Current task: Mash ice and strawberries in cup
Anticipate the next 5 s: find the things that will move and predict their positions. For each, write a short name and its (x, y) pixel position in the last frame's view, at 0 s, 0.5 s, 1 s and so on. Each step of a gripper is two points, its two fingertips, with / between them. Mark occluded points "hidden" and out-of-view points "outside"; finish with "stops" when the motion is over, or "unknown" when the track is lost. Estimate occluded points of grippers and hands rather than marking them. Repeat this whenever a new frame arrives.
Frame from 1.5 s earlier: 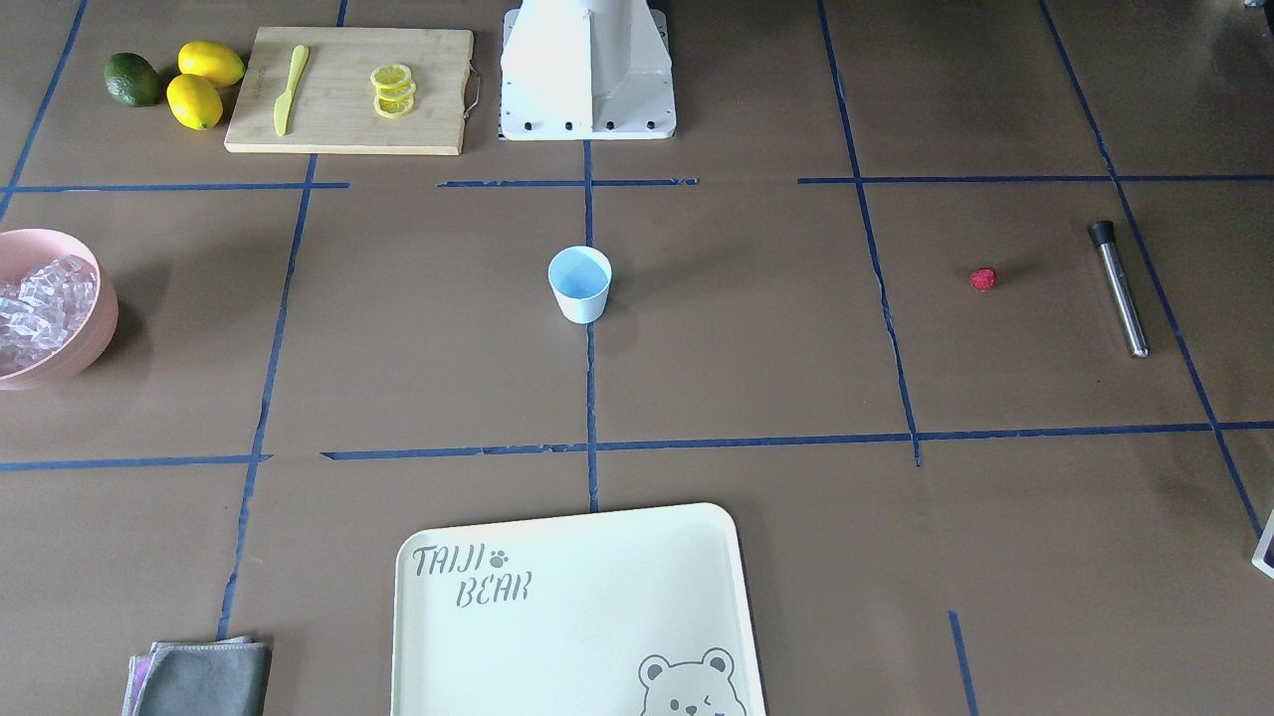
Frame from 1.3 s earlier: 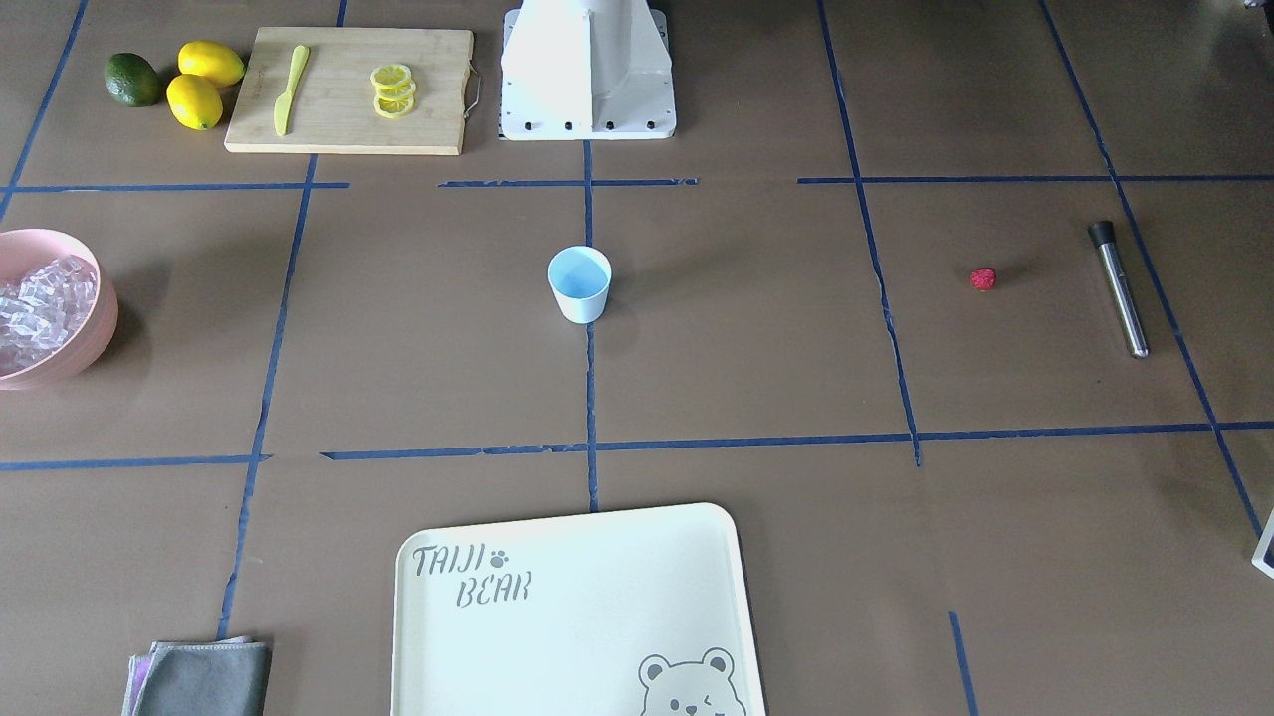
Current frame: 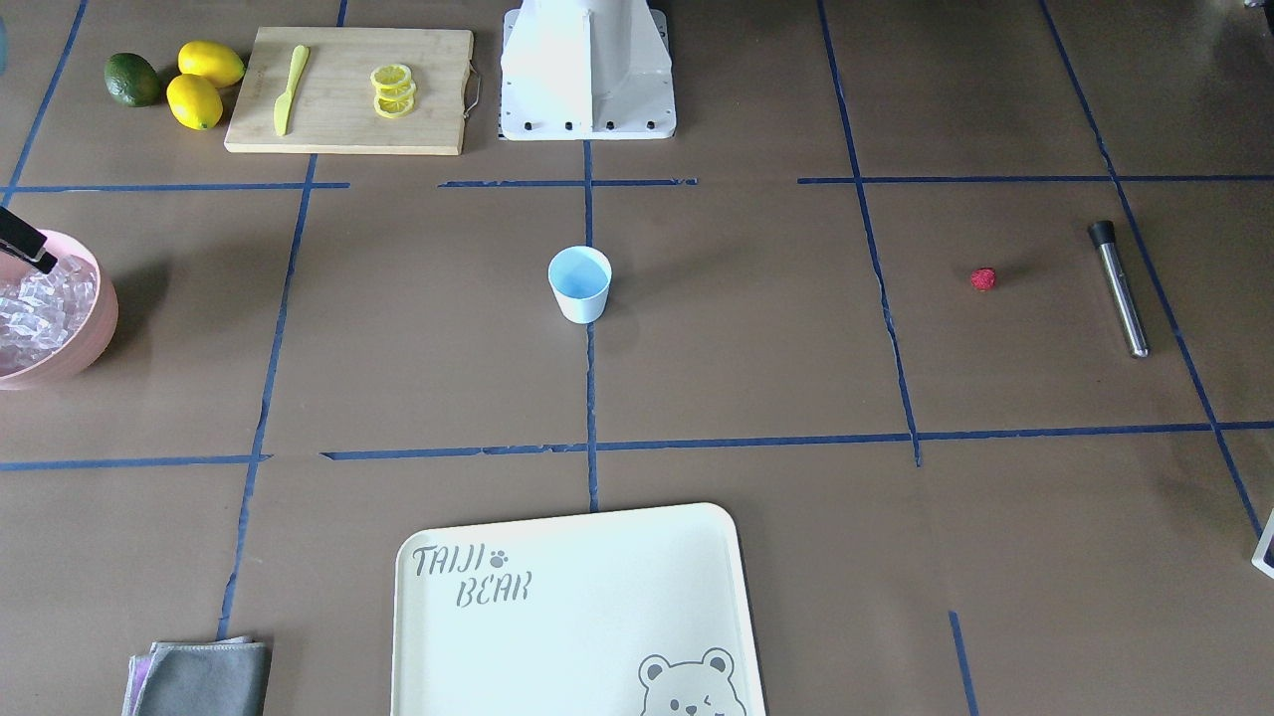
clear ice cube: (58, 290) (58, 290) (58, 290) (58, 290) (58, 290) (81, 285) (176, 265) (312, 255) (480, 251) (591, 249) hidden
robot's right gripper: (56, 266)/outside (69, 280)/(10, 263) (75, 293)/(18, 276) (77, 297)/(24, 281) (69, 296)/(38, 287) (72, 285)/(57, 282) (134, 260)/(119, 259) (354, 240)/(340, 240) (561, 238)/(547, 236) (602, 250)/(587, 248) (595, 260)/(579, 257)

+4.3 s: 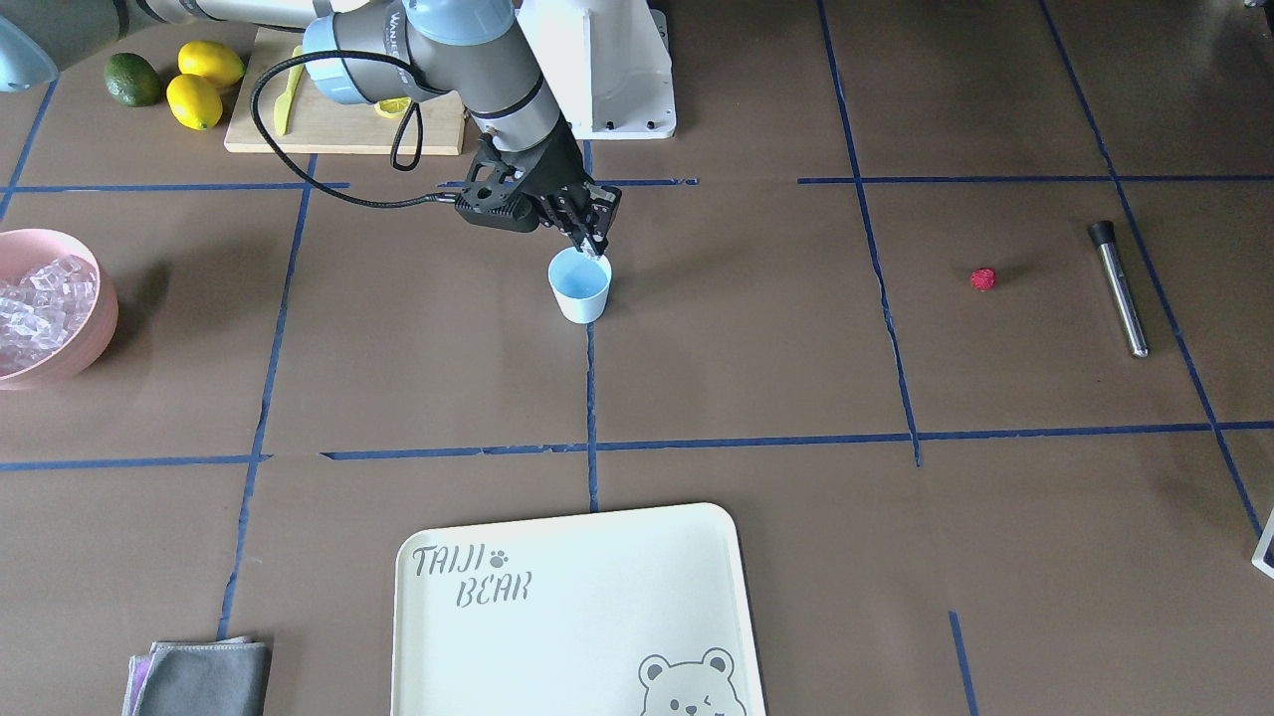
robot's right gripper: (601, 248)/(587, 245) (597, 257)/(582, 255) (596, 266)/(549, 253) (472, 267)/(406, 257) (273, 263)/(195, 269) (107, 275)/(21, 297) (67, 298)/outside (65, 312)/outside (66, 314)/outside (66, 317)/(9, 337) (62, 320)/(37, 329)

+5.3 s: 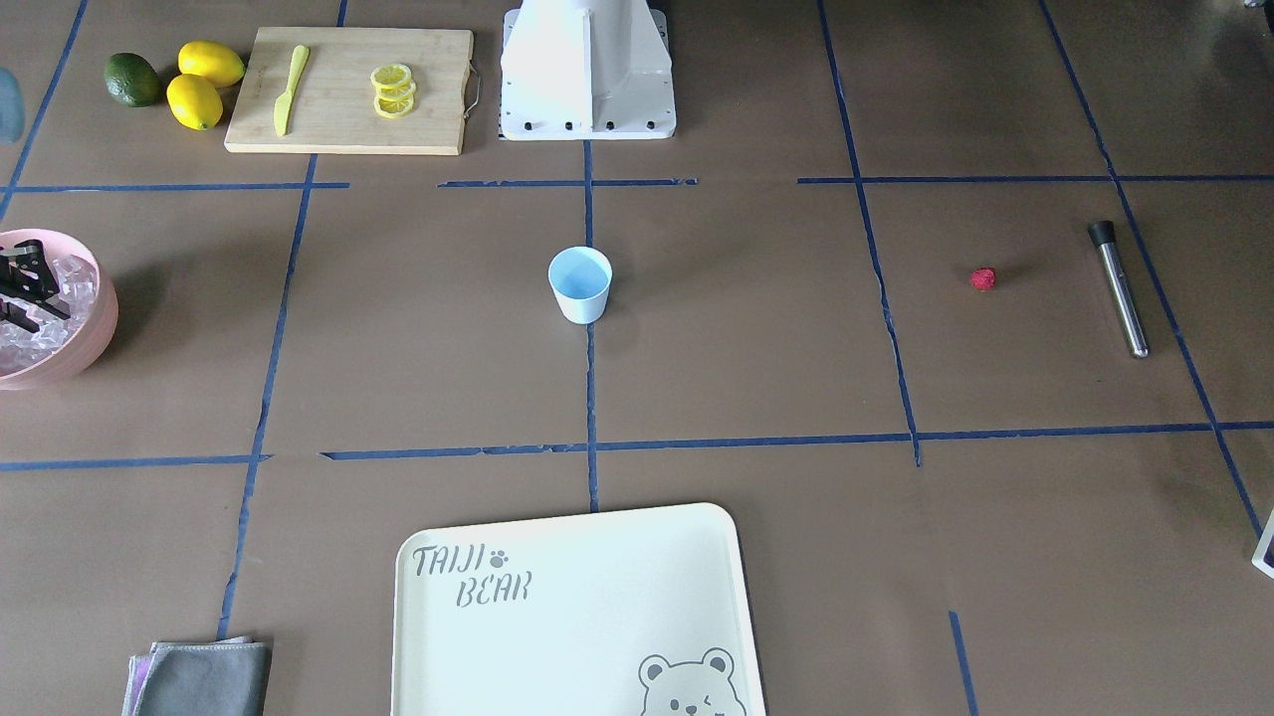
clear ice cube: (48, 320) (112, 281) (298, 262) (501, 246) (582, 246) hidden hidden hidden hidden hidden hidden
robot's right gripper: (72, 312)/(47, 323) (127, 280)/(101, 290) (319, 253)/(296, 261) (536, 238)/(513, 244) (612, 247)/(589, 251) (601, 257)/(579, 260) (608, 251)/(547, 260) (500, 265)/(433, 274) (291, 271)/(221, 279) (134, 259)/(60, 263) (72, 265)/outside

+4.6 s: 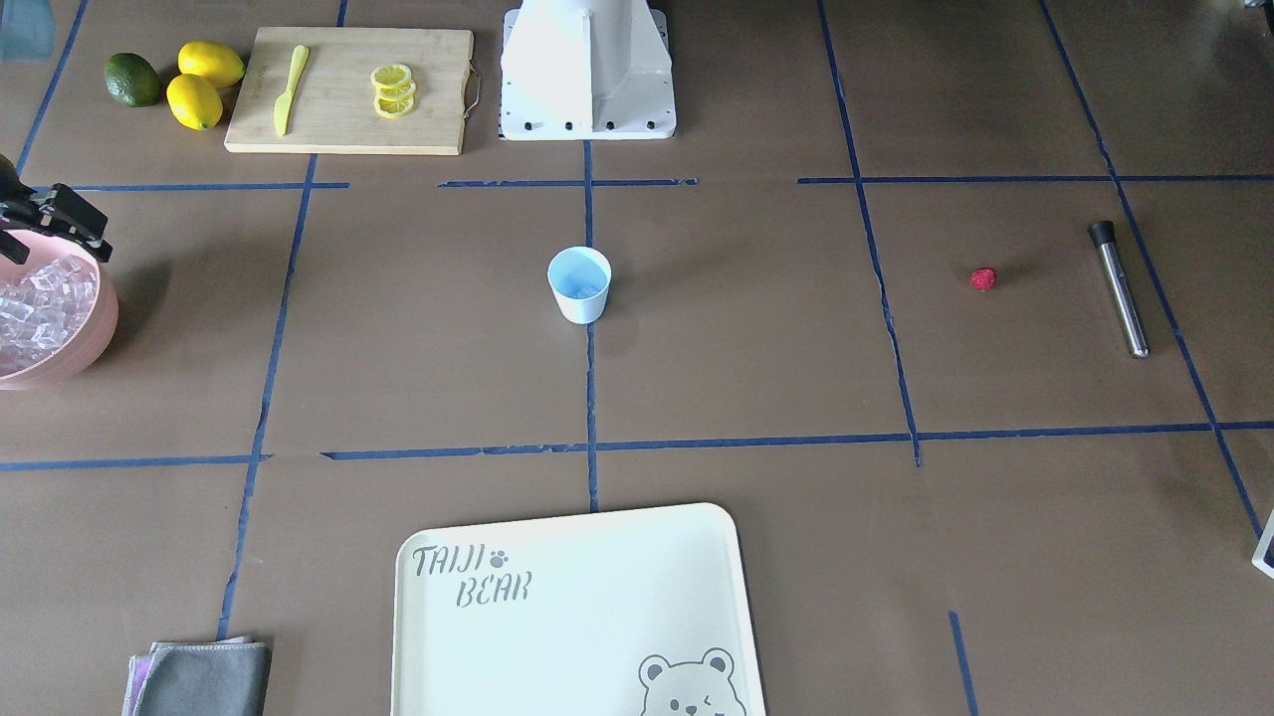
clear ice cube: (28, 306) (28, 306) (28, 306) (27, 306) (25, 306) (88, 285) (229, 245) (504, 217) (588, 240) (588, 250) (579, 260)
robot's right gripper: (112, 256)/(37, 258) (66, 269)/outside (60, 302)/outside (54, 307)/outside (38, 308)/(16, 306) (59, 289)/(37, 289) (246, 244)/(228, 243) (515, 218)/(497, 215) (609, 243)/(592, 239) (595, 251)/(577, 246) (594, 256)/(564, 246)

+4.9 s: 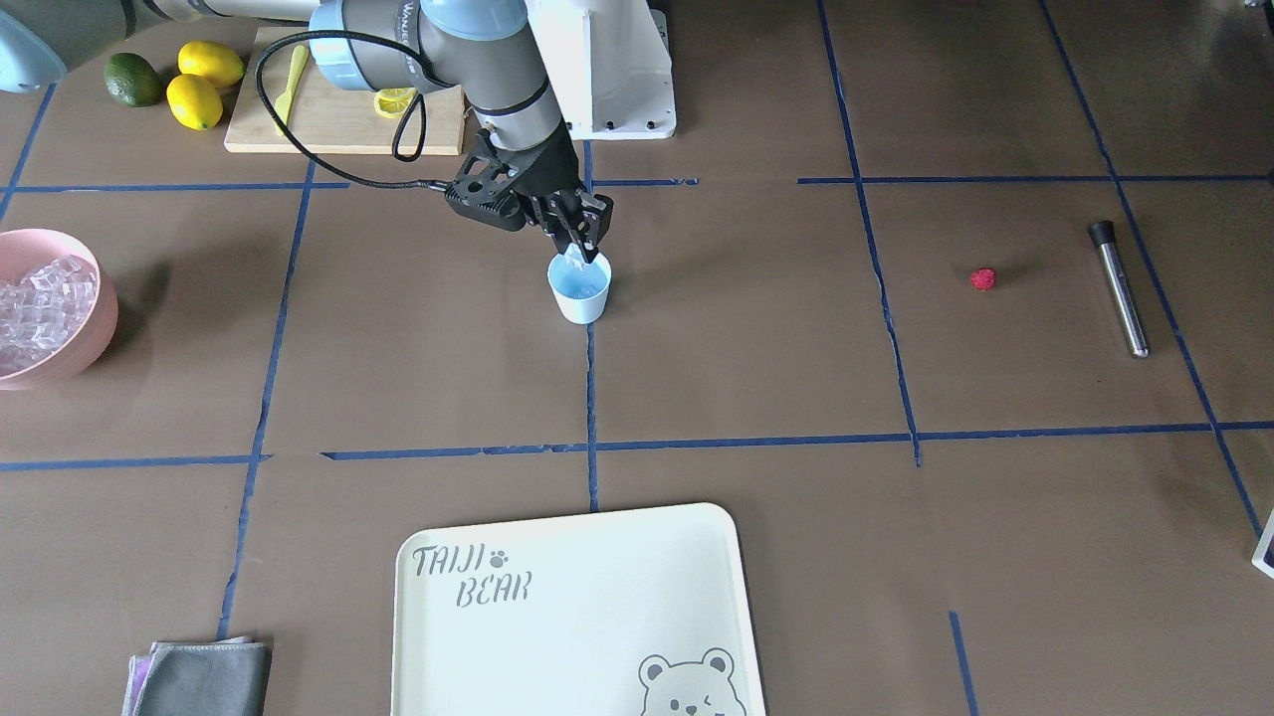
clear ice cube: (579, 257) (578, 273) (577, 284) stops
red strawberry: (983, 278) (983, 278) (983, 278) (983, 278) (983, 279) (983, 280) (968, 279) (852, 271) (737, 263) (626, 255) (610, 271)
robot's left gripper: outside/(1270, 184) outside/(1253, 186) (1165, 238)/(1103, 235) (1043, 271)/(982, 271) (1024, 279)/(965, 280) (1016, 285)/(957, 286) (994, 287)/(964, 288) (940, 273)/(920, 272) (755, 257)/(735, 258) (634, 263)/(612, 265) (590, 270)/(567, 273)
robot's right gripper: (591, 255)/(570, 249) (578, 267)/(521, 248) (431, 256)/(363, 241) (331, 253)/(257, 243) (323, 254)/(248, 245) (321, 255)/(247, 246) (322, 253)/(247, 244) (323, 251)/(249, 242) (316, 241)/(241, 233) (309, 227)/(235, 220) (308, 227)/(234, 220)

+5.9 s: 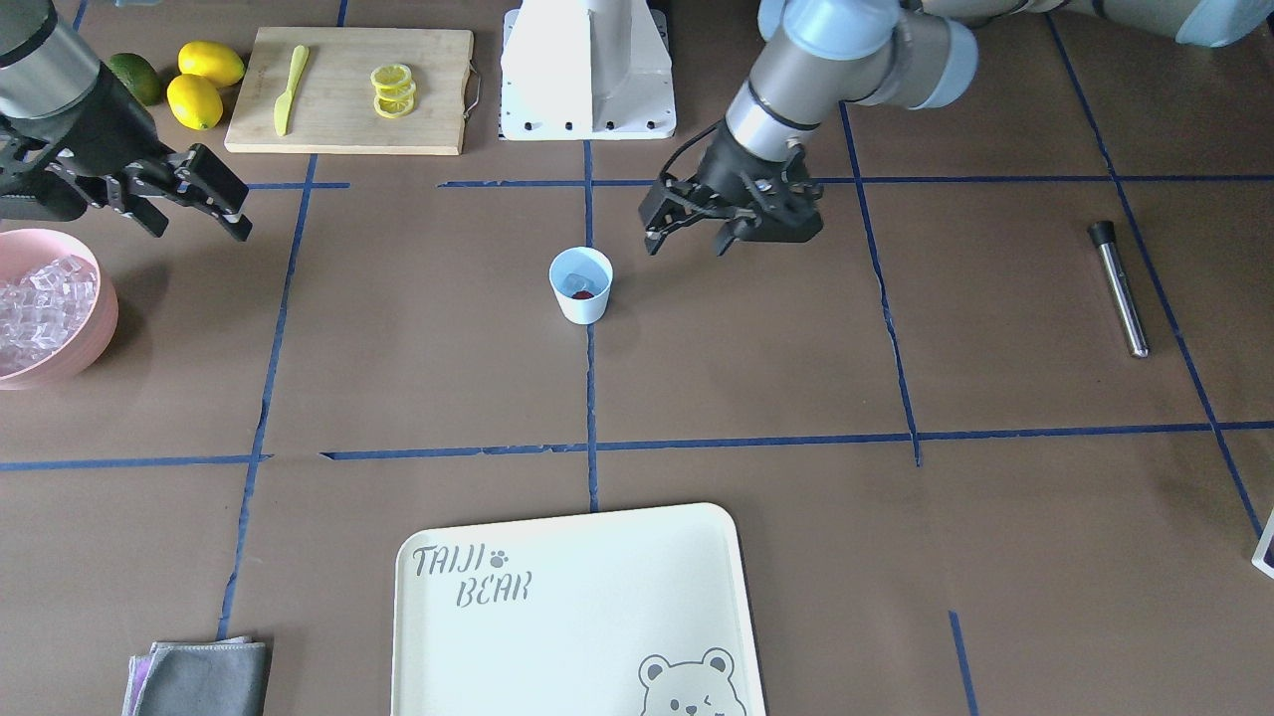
steel muddler with black tip: (1119, 288) (1119, 288) (1119, 288) (1119, 288) (1119, 288) (1119, 288) (1119, 288) (1119, 288) (1104, 288) (1090, 288) (1079, 288)
robot's left gripper: (713, 253)/(651, 251) (938, 235)/(876, 226) (1120, 253)/(1054, 244) (1182, 272)/(1119, 272) (1155, 289)/(1099, 291) (1154, 299)/(1099, 302) (1154, 305)/(1100, 306) (1150, 307)/(1098, 308) (1146, 308)/(1095, 310) (1122, 312)/(1104, 312) (1057, 314)/(1038, 311)
robot's right gripper: (246, 234)/(169, 230) (100, 242)/(17, 245) outside outside stops

